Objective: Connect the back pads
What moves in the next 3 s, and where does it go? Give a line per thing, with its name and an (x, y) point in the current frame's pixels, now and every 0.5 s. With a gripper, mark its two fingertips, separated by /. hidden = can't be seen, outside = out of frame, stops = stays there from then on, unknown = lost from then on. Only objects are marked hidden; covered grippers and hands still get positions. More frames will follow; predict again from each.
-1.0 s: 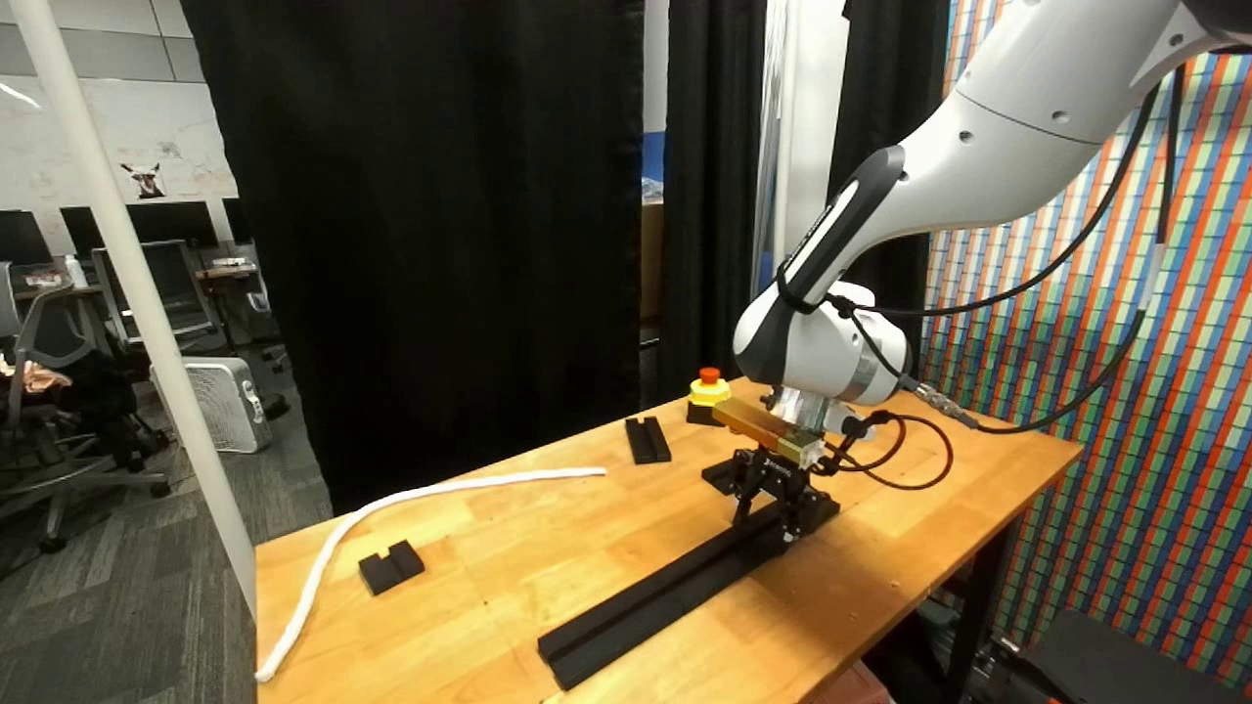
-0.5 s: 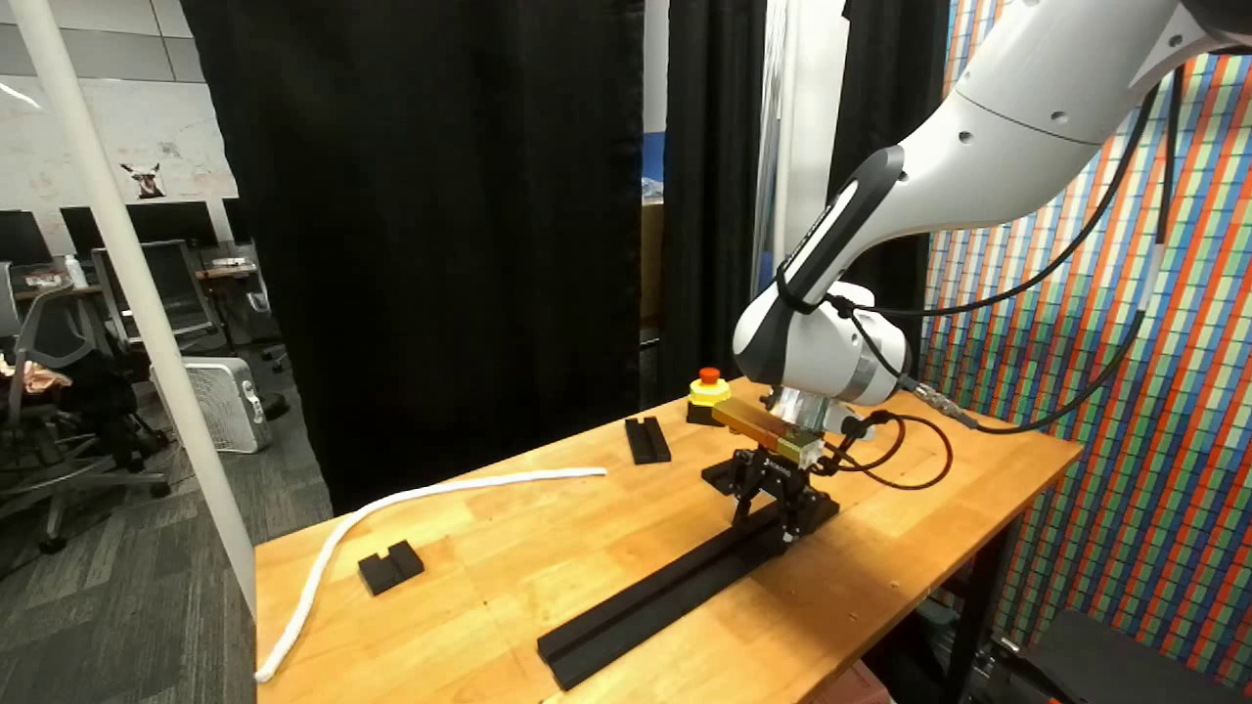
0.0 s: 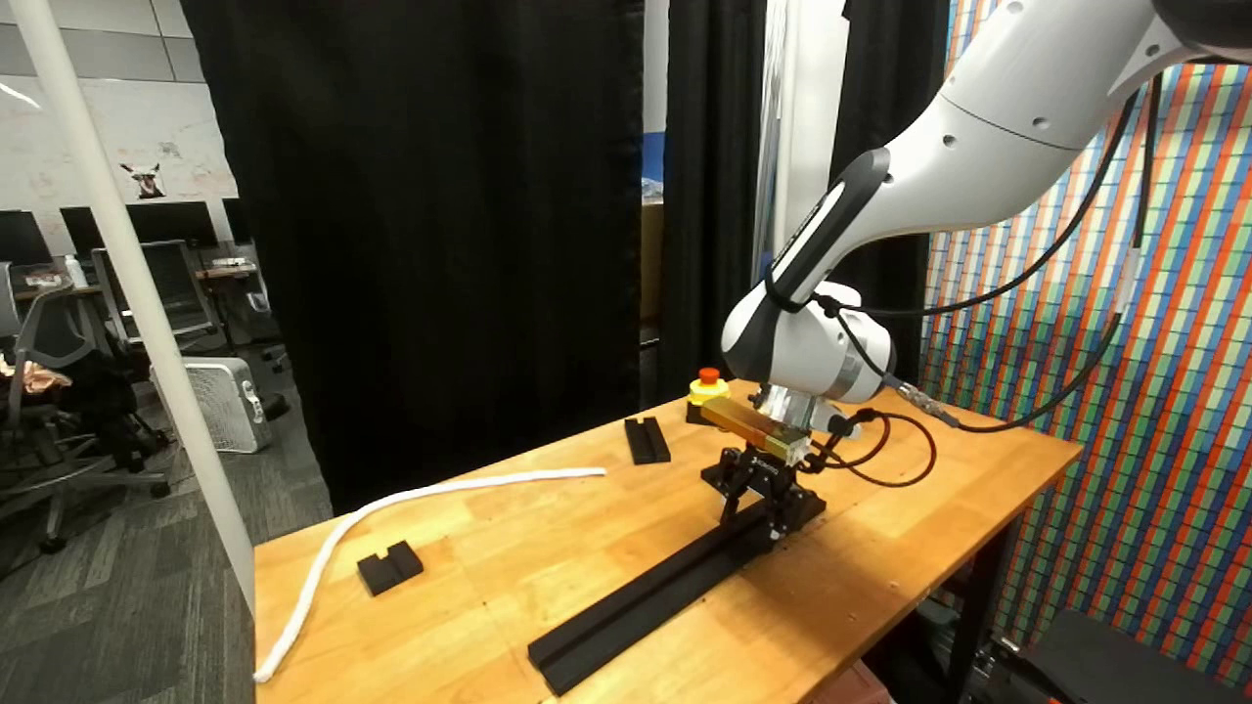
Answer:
gripper: (764, 550)/(729, 525) (759, 551)/(715, 518) (760, 546)/(710, 513) (819, 506)/(745, 488) (952, 463)/(861, 467) (1059, 434)/(985, 457) (1058, 407)/(1005, 442)

